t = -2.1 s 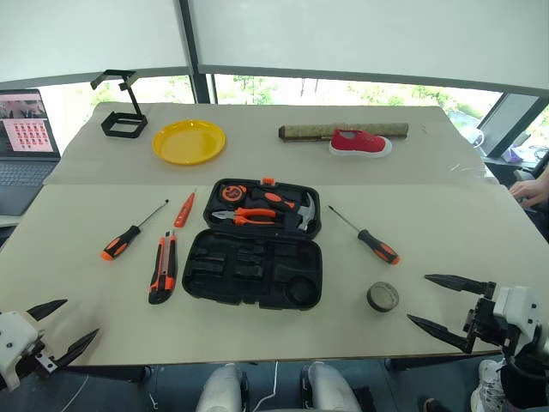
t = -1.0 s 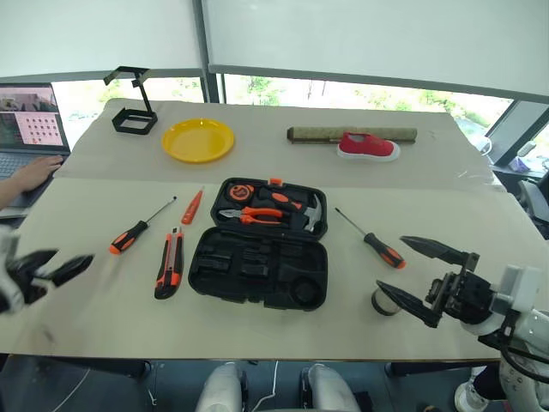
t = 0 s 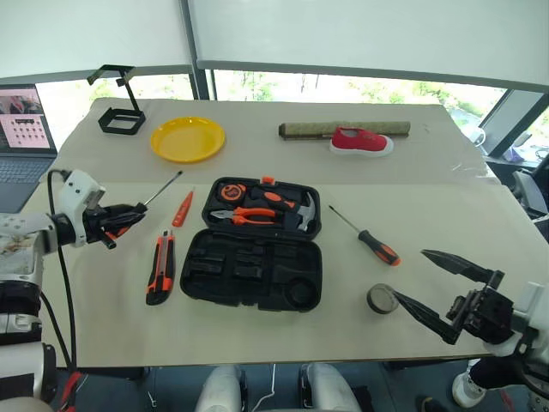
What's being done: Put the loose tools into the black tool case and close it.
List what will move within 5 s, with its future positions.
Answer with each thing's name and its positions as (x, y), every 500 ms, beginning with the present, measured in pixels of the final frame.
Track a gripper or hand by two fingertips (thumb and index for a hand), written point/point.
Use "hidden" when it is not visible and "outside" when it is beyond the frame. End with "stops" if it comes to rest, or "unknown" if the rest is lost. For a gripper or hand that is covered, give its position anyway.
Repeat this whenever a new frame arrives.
black and orange screwdriver: (136, 212) (202, 222) (244, 242) (244, 238) (244, 238) (246, 239) stops
left gripper: (142, 208)/(145, 215) (203, 219)/(201, 227) (240, 239)/(239, 245) (241, 236)/(239, 242) (245, 229)/(244, 243) (256, 215)/(256, 246) (255, 222)/(254, 240) (216, 239)/(223, 249) (124, 249)/(152, 270) (134, 269)/(158, 299) (188, 266)/(201, 305)
right gripper: (420, 251)/(391, 291) (415, 254)/(388, 296) (400, 251)/(376, 296) (373, 245)/(353, 289) (362, 245)/(344, 287) (360, 247)/(343, 288) (364, 247)/(345, 286) (377, 248)/(357, 286) (407, 251)/(383, 292) (420, 255)/(396, 286) (401, 237)/(379, 258)

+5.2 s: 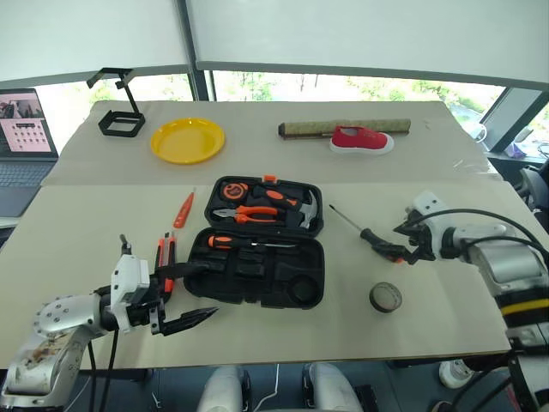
black and orange screwdriver: (371, 239) (340, 219) (293, 228) (275, 252) (276, 256) stops
left gripper: (209, 265)/(219, 308) (191, 261)/(205, 299) (172, 263)/(191, 297) (166, 267)/(187, 302) (167, 265)/(188, 299) (174, 260)/(195, 295) (178, 257)/(199, 293) (154, 257)/(177, 293) (76, 282)/(111, 299) (98, 243)/(132, 250) (162, 209)/(184, 214)
right gripper: (393, 230)/(372, 247) (350, 217)/(342, 228) (299, 226)/(297, 236) (276, 248)/(276, 257) (284, 245)/(285, 265) (275, 247)/(277, 260) (263, 251)/(265, 255) (267, 245)/(266, 256) (336, 226)/(322, 253) (370, 208)/(347, 246) (360, 204)/(337, 245)

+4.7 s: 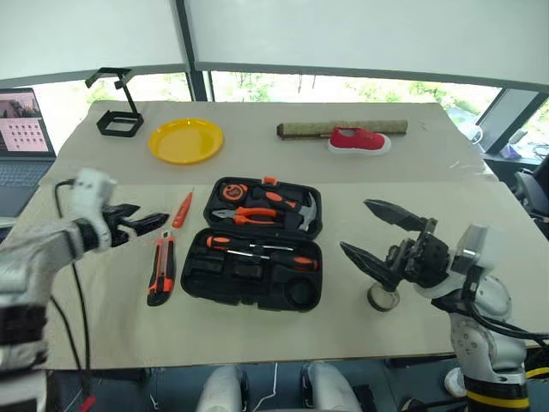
orange voltage tester pen: (183, 209) (182, 209) (181, 205) (221, 236) (236, 260) (232, 258) (233, 259) (231, 260) (229, 261) stops
left gripper: (141, 207)/(170, 215) (176, 210)/(194, 213) (178, 208)/(184, 211) (207, 231)/(207, 245) (226, 251)/(223, 266) (220, 250)/(216, 265) (223, 252)/(219, 264) (228, 252)/(224, 261) (234, 252)/(230, 258) stops
right gripper: (364, 202)/(340, 243) (357, 205)/(335, 246) (358, 208)/(336, 249) (368, 238)/(356, 286) (346, 263)/(334, 309) (341, 268)/(330, 312) (339, 265)/(328, 308) (336, 262)/(325, 305) (333, 260)/(321, 302) (330, 257)/(320, 299) (329, 252)/(318, 295)

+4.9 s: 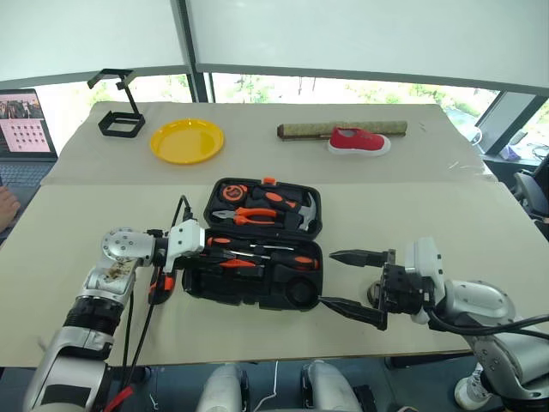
orange and black utility knife: (163, 269) (157, 274) (166, 269) (163, 267) (161, 265) (169, 265) (217, 280) (232, 284) (236, 285) stops
left gripper: (237, 254)/(233, 259) (217, 248)/(214, 253) (62, 293)/(104, 306) (96, 283)/(130, 292) (131, 274)/(155, 277) (160, 266)/(177, 272) (208, 271)/(208, 297) (220, 273)/(217, 298) (224, 273)/(219, 297) (234, 266)/(227, 301) (241, 272)/(237, 286)
right gripper: (329, 255)/(318, 298) (332, 242)/(319, 284) (350, 250)/(339, 298) (346, 242)/(334, 291) (342, 235)/(330, 284) (349, 236)/(335, 286) (385, 263)/(371, 314) (384, 271)/(368, 323) (376, 270)/(360, 321) (366, 267)/(351, 318) (365, 267)/(351, 316)
human hand on the left: (6, 188)/(15, 197) (9, 203)/(19, 208) (21, 195)/(32, 197) outside outside outside outside outside outside outside outside

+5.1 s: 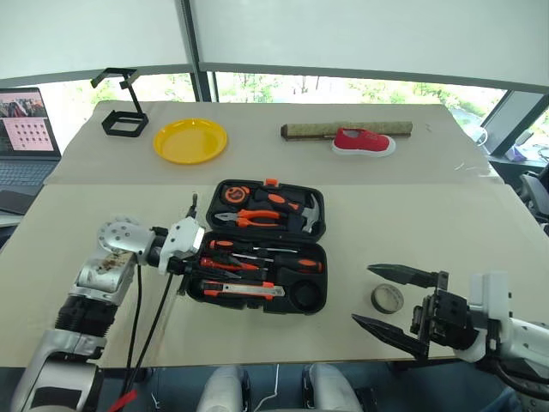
roll of dark tape: (388, 299) (388, 299) (388, 299) (388, 299) (384, 296) (385, 298) (349, 277) (310, 290) (312, 293) (311, 297) (314, 297)
left gripper: (241, 276)/(238, 280) (251, 279)/(249, 283) (253, 282)/(250, 287) (235, 252)/(234, 279) (219, 258)/(214, 305) (229, 273)/(220, 322) (231, 275)/(224, 327) (226, 281)/(221, 333) (220, 273)/(207, 319) (169, 225)/(189, 248) (172, 225)/(186, 235)
right gripper: (366, 267)/(352, 315) (368, 270)/(353, 316) (370, 266)/(353, 312) (447, 289)/(417, 328) (465, 320)/(437, 358) (379, 288)/(367, 323) (345, 280)/(339, 295) (309, 297)/(305, 306) (311, 294)/(307, 306) (329, 268)/(332, 297) (342, 242)/(337, 253)

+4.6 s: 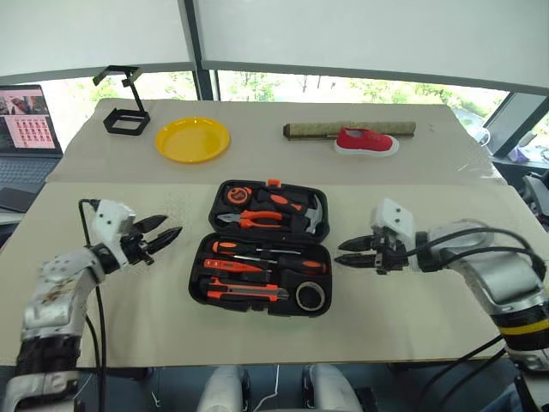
orange voltage tester pen: (234, 266) (237, 271) (239, 275) (241, 279) (241, 280) (244, 279) (245, 275) (244, 270) hidden hidden hidden
orange and black utility knife: (242, 291) (246, 295) (250, 300) (254, 303) (254, 304) (257, 303) (258, 298) (257, 293) hidden hidden hidden
roll of dark tape: (311, 296) (315, 297) (320, 297) (323, 298) (324, 299) (325, 298) (325, 294) (324, 289) hidden hidden hidden
black tool case: (263, 249) (265, 251) (268, 254) (269, 255) (270, 256) (272, 256) (273, 251) (272, 244) (274, 260) (272, 269) (268, 264)
left gripper: (168, 216)/(183, 227) (173, 227)/(187, 237) (178, 238)/(191, 246) (179, 244)/(196, 252) (198, 234)/(211, 242) (218, 228)/(221, 234) (214, 225)/(216, 230) (204, 223)/(206, 228) (193, 226)/(200, 234) (202, 226)/(206, 233) (212, 245)/(214, 251)
right gripper: (338, 247)/(335, 259) (343, 240)/(338, 252) (349, 233)/(341, 245) (352, 224)/(338, 235) (331, 220)/(320, 230) (322, 220)/(318, 228) (329, 217)/(325, 225) (338, 216)/(334, 224) (353, 256)/(347, 270) (346, 297)/(341, 310) (326, 280)/(323, 284)

